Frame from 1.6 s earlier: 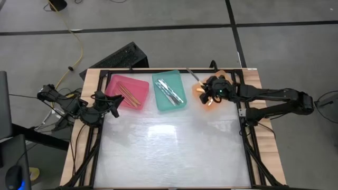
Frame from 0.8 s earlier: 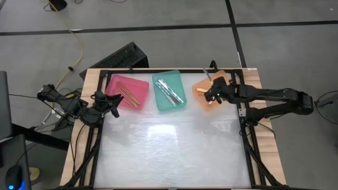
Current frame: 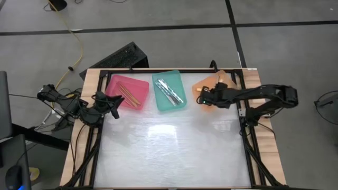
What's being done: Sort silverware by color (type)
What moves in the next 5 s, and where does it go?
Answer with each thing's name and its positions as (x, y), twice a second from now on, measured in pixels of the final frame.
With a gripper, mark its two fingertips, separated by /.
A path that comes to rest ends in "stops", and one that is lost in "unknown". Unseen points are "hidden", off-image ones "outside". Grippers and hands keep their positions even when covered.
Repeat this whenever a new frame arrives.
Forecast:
table knife with cream handle: (217, 89) (214, 91) (212, 94) stops
robot's left gripper: (122, 96)/(124, 98) (123, 97)/(124, 99) (123, 98)/(125, 99) (124, 100)/(126, 101) (125, 101)/(126, 103) (118, 91)/(120, 93) (119, 93)/(120, 94) (124, 94)/(125, 95) (125, 92)/(126, 93) (130, 94)/(130, 94) (131, 92)/(131, 93)
robot's right gripper: (213, 90)/(215, 91) (216, 95)/(217, 96) (215, 93)/(218, 95) (214, 92)/(219, 94) (203, 80)/(208, 81) (196, 70)/(201, 68) (201, 68)/(204, 63) (204, 77)/(206, 70) (223, 76)/(224, 70) (229, 83)/(229, 77) (230, 89)/(229, 84)

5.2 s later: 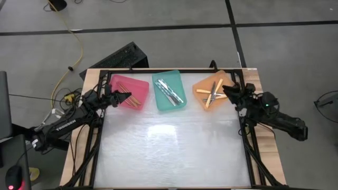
robot's left gripper: (131, 93)/(131, 94) (131, 92)/(131, 93) (129, 89)/(129, 90) (126, 88)/(127, 88) (126, 88)/(127, 88) (126, 86)/(127, 86) (124, 86)/(125, 87) (128, 91)/(128, 92) stops
robot's right gripper: (223, 89)/(223, 86) (218, 91)/(218, 88) (217, 92)/(217, 89) (213, 99)/(214, 94) (213, 101)/(213, 97) (217, 91)/(217, 88) (221, 105)/(219, 99) (219, 115)/(217, 108) (215, 119)/(213, 112) stops

